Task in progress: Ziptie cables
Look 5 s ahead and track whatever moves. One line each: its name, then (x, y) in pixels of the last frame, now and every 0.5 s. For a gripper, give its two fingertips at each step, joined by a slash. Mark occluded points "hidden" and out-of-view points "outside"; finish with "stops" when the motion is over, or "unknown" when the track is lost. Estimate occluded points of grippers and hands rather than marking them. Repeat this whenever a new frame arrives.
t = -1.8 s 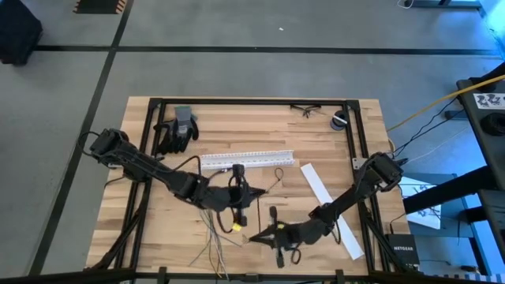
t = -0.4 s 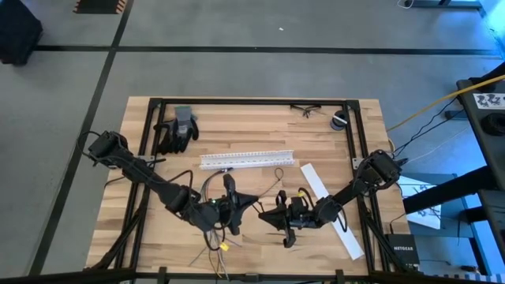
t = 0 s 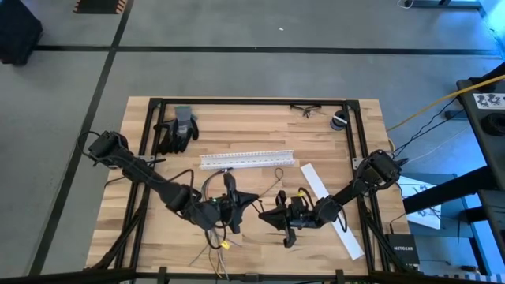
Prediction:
robot's right gripper: (259, 215)/(259, 215) (258, 214)/(258, 214) (256, 214)/(256, 214) (254, 221)/(254, 221) (249, 214)/(249, 214) (254, 209)/(254, 209) (253, 214)/(253, 207) (257, 212)/(257, 201) (267, 206)/(266, 194) (265, 216)/(261, 205) (263, 214)/(261, 209)

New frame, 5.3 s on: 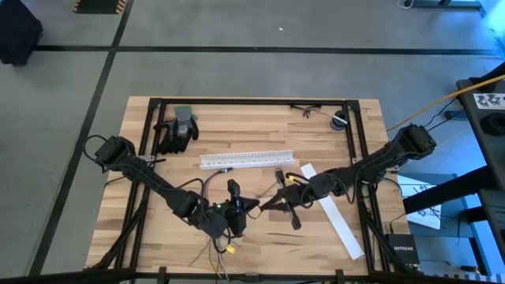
black zip tie: (255, 211) (259, 204) (264, 192) (264, 190) (265, 190) (267, 189) (269, 187) (270, 189) (269, 193) stops
robot's left gripper: (259, 201)/(259, 201) (255, 203)/(255, 203) (250, 201)/(250, 201) (246, 199)/(246, 199) (247, 197)/(247, 197) (251, 199)/(251, 199) (261, 196)/(261, 196) (261, 196)/(261, 196) (254, 191)/(255, 195) (222, 183)/(225, 188) (220, 171)/(223, 176)
robot's right gripper: (261, 207)/(260, 206) (265, 191)/(265, 191) (276, 180)/(276, 180) (283, 175)/(283, 175) (291, 172)/(292, 164) (286, 194)/(286, 184) (261, 203)/(261, 193) (261, 204)/(261, 200) (263, 197)/(263, 197) stops

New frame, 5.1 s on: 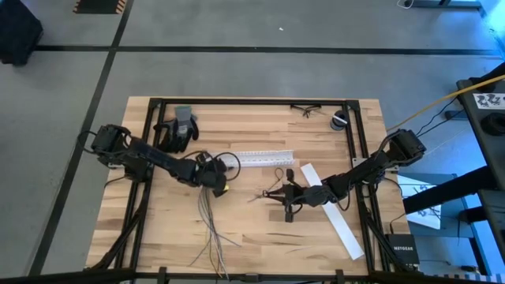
black zip tie: (271, 193) (272, 192) (272, 189) (265, 189) (258, 190) (254, 190) (252, 191) (250, 191) (249, 191) (246, 190) (239, 190)
robot's left gripper: (220, 168)/(223, 174) (223, 166)/(225, 173) (232, 184)/(232, 185) (246, 196)/(246, 197) (249, 199)/(249, 200) (248, 201)/(248, 202) (248, 198)/(247, 205) (243, 200)/(242, 208) (230, 196)/(230, 204) (233, 196)/(233, 203) (237, 198)/(237, 205)
robot's right gripper: (266, 195)/(266, 194) (266, 195)/(266, 194) (266, 194)/(266, 193) (257, 197)/(257, 196) (250, 200)/(250, 199) (244, 201)/(245, 200) (245, 201)/(245, 200) (245, 199)/(245, 198) (244, 198)/(244, 197) (243, 197)/(243, 197) (233, 200)/(233, 199)

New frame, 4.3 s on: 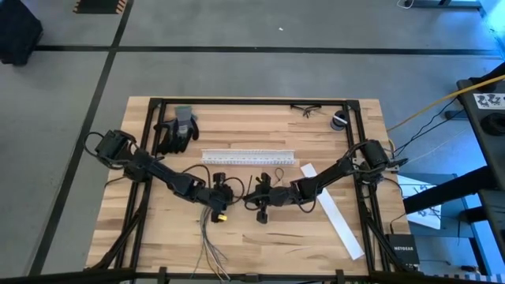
black zip tie: (249, 190) (242, 190) (235, 191) (229, 191) (230, 192) (232, 193) (235, 193) stops
robot's left gripper: (233, 196)/(233, 203) (237, 198)/(236, 205) (235, 200)/(235, 206) (232, 201)/(232, 208) (233, 193)/(233, 200) (235, 195)/(236, 196) (236, 196)/(236, 196) (238, 197)/(238, 197) (237, 196)/(237, 196) (234, 191)/(234, 191) (235, 191)/(235, 191)
robot's right gripper: (243, 198)/(244, 197) (239, 198)/(239, 197) (232, 199)/(232, 199) (232, 199)/(232, 199) (232, 199)/(233, 199) (233, 203)/(233, 202) (241, 199)/(242, 192) (235, 200)/(236, 193) (235, 199)/(236, 199) (238, 198)/(238, 198) (242, 195)/(242, 195)

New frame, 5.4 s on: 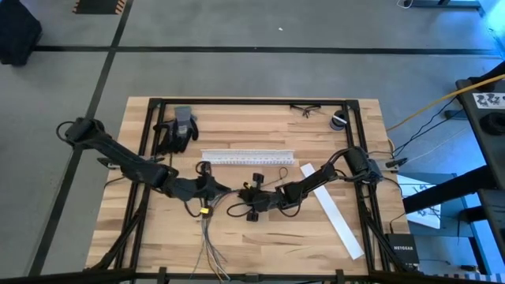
black zip tie: (238, 192) (238, 192) (238, 192) (238, 192) (238, 192) (238, 192) (239, 193) (240, 199) (241, 205) (241, 224) (241, 224)
robot's left gripper: (230, 191)/(230, 191) (224, 183)/(224, 183) (213, 178)/(214, 187) (234, 188)/(234, 195) (240, 189)/(240, 192) (236, 191)/(236, 191) (231, 188)/(231, 188) (224, 184)/(224, 189) (217, 190)/(218, 197) (222, 199)/(224, 206) (224, 197)/(226, 204)
robot's right gripper: (242, 195)/(243, 194) (242, 194)/(242, 193) (242, 194)/(242, 193) (242, 194)/(242, 193) (242, 193)/(242, 192) (240, 192)/(240, 191) (244, 189)/(244, 189) (241, 190)/(242, 185) (262, 187)/(264, 175) (286, 184)/(287, 175) (284, 181)/(284, 176)

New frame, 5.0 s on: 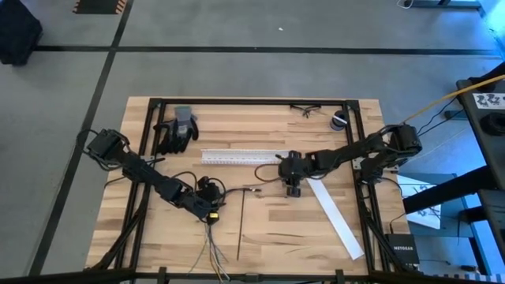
black zip tie: (241, 224) (241, 224) (241, 224) (241, 224) (241, 224) (241, 224) (238, 224) (234, 223) (235, 224) (244, 233) (248, 239)
thin looped zip tie: (271, 180) (277, 188) (274, 189) (265, 188) (266, 195) (263, 192) (259, 190) (255, 190) (254, 189) hidden hidden
robot's left gripper: (224, 197)/(226, 204) (227, 200)/(229, 207) (237, 196)/(238, 204) (231, 192)/(233, 199) (229, 195)/(231, 201) (239, 188)/(240, 195) (240, 195)/(241, 203) (241, 183)/(242, 190) (237, 186)/(237, 192) (242, 196)/(242, 197) (244, 203)/(244, 203)
robot's right gripper: (284, 181)/(284, 176) (296, 193)/(296, 193) (281, 199)/(281, 199) (271, 201)/(271, 201) (261, 192)/(261, 192) (257, 195)/(257, 195) (247, 194)/(247, 194) (246, 195)/(246, 195) (246, 195)/(246, 195) (246, 199)/(246, 199) (244, 204)/(244, 204)

